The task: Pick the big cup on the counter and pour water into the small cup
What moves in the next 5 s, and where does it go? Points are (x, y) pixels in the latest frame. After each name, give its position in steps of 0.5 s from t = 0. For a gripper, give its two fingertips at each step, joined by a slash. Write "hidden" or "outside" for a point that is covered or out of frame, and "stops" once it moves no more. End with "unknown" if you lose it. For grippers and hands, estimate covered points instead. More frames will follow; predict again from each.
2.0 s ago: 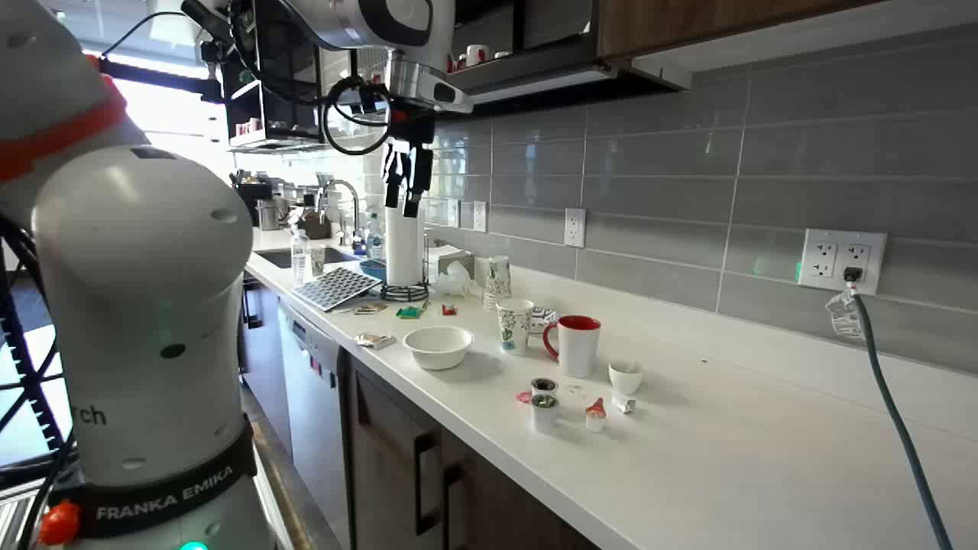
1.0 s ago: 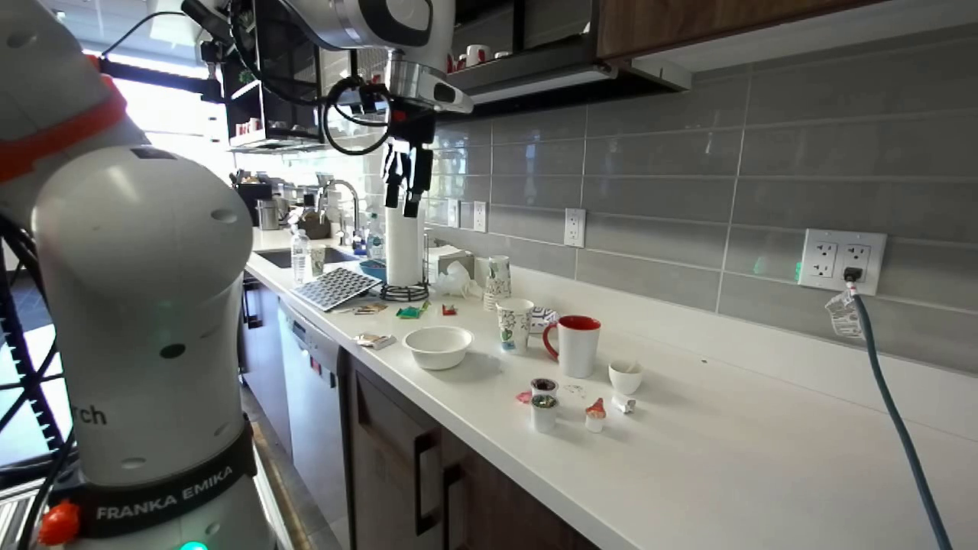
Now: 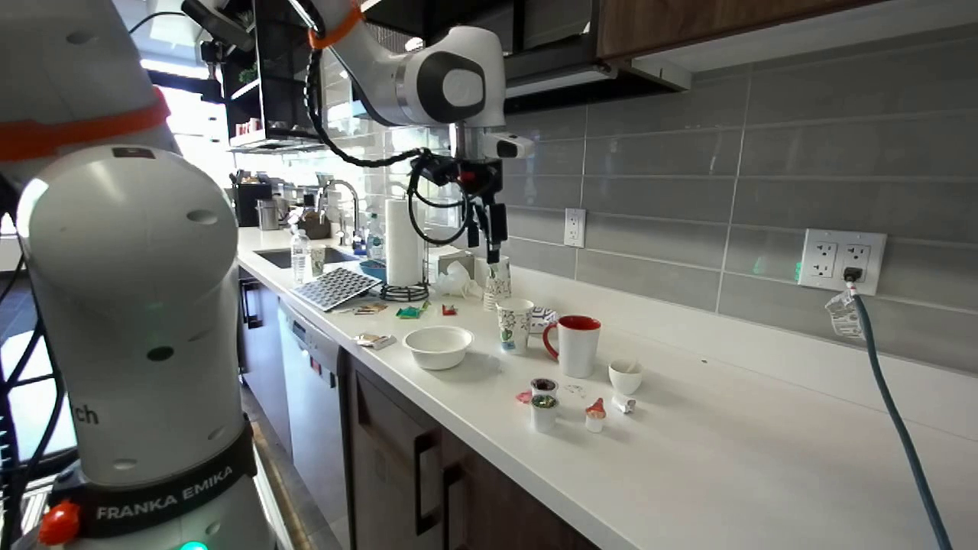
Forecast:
gripper: (493, 262)/(474, 248) (504, 295)/(487, 274) (507, 296)/(490, 276) (507, 307)/(489, 287) (523, 312)/(502, 293) (534, 315)/(511, 296) (537, 320)/(514, 300) (535, 321)/(520, 309) (530, 317)/(528, 316) stops

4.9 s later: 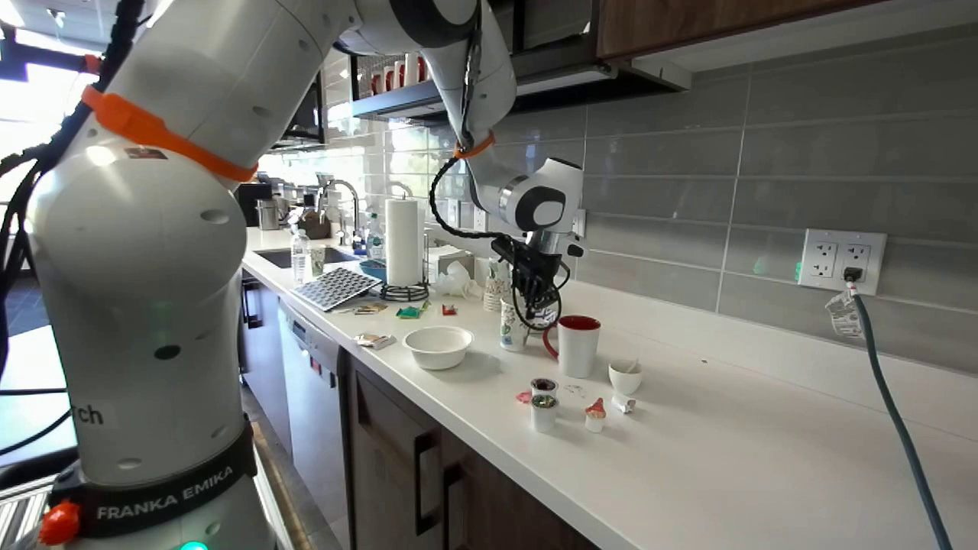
large patterned paper cup: (516, 324) (514, 313) (512, 302) (514, 291) (515, 280) (521, 268) (543, 259) (564, 253) (578, 262) (592, 272) (608, 286)
gripper: (530, 318)/(529, 317) (528, 315)/(527, 314) (525, 298)/(524, 297) (523, 277)/(522, 277) (530, 261)/(529, 261) (529, 258)/(528, 257) (552, 239)/(551, 239) (571, 229)/(570, 229) (592, 233)/(591, 234) (596, 240)/(596, 240) (616, 255)/(615, 255)

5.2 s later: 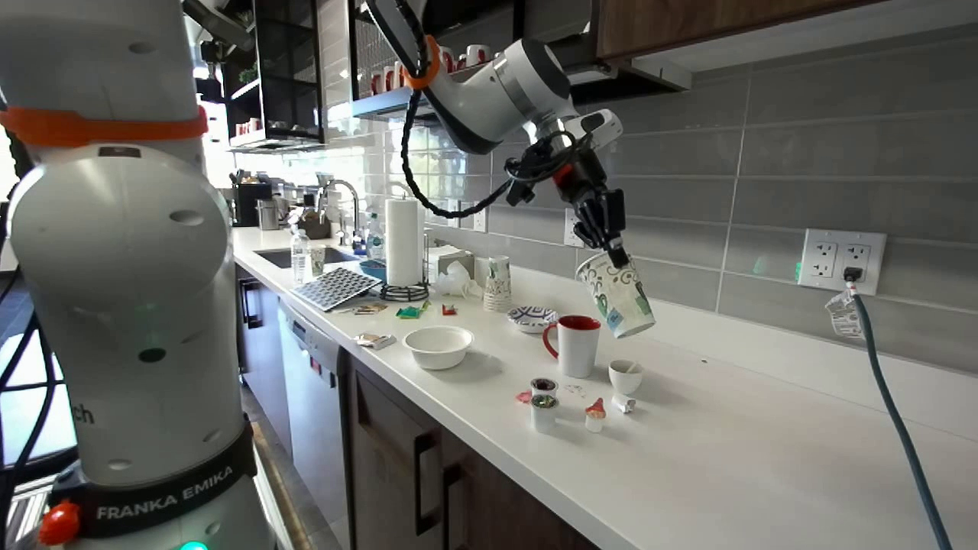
large patterned paper cup: (616, 293) (626, 314) (633, 321) (643, 329) (653, 338) (650, 340) (656, 344) (660, 347) stops
gripper: (624, 263)/(623, 263) (635, 285)/(634, 285) (641, 291)/(640, 292) (646, 299)/(645, 299) (660, 309)/(659, 309) (655, 312)/(654, 313) (662, 317)/(660, 317) stops

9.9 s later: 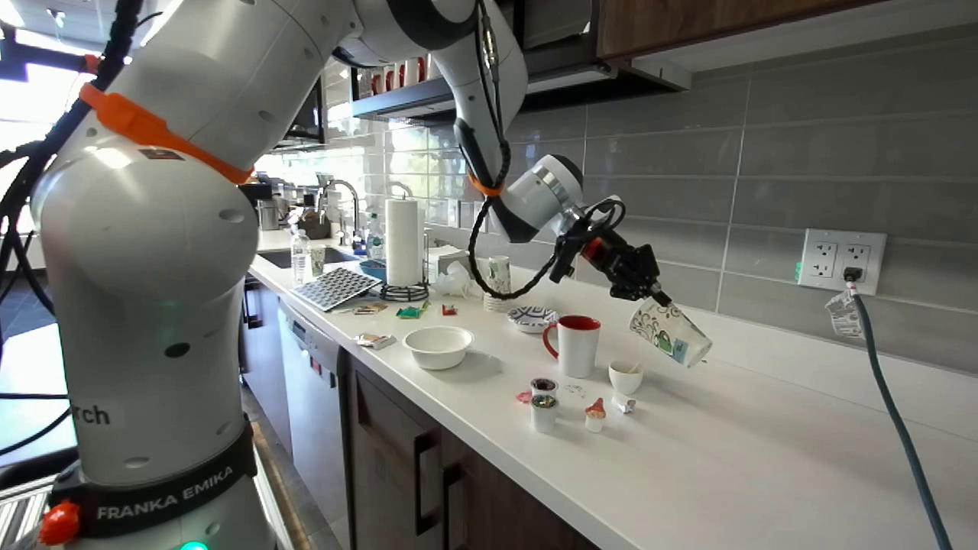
large patterned paper cup: (671, 330) (669, 330) (665, 324) (662, 316) (659, 307) (653, 317) (653, 333) (648, 347) (641, 362) (639, 379) (638, 390)
gripper: (668, 301)/(667, 302) (669, 300)/(668, 301) (667, 296)/(666, 297) (669, 282)/(668, 283) (659, 279)/(658, 280) (650, 292)/(650, 292) (650, 309)/(650, 309) (644, 326)/(645, 326) (634, 342)/(634, 341) (631, 364)/(632, 363) (625, 380)/(626, 379)

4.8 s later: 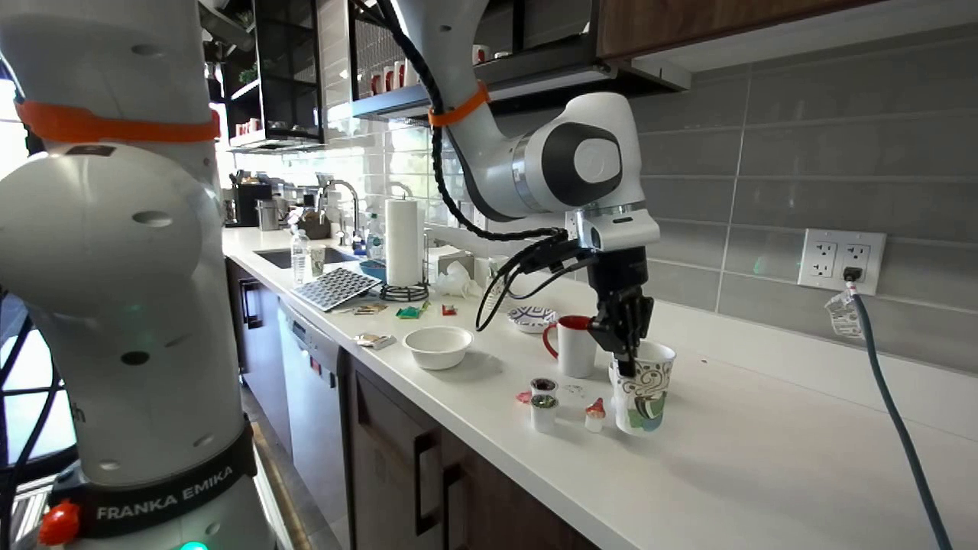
large patterned paper cup: (642, 387) (634, 396) (626, 404) (621, 409) (617, 412) (614, 416) (612, 418) stops
gripper: (630, 374)/(631, 373) (616, 387)/(617, 386) (608, 394)/(609, 393) (603, 398)/(605, 397) (599, 402)/(600, 401) (595, 405)/(597, 404) (594, 407)/(595, 406) (593, 409)/(594, 408) (582, 415)/(603, 401) (576, 409)/(617, 381) (580, 384)/(618, 356)

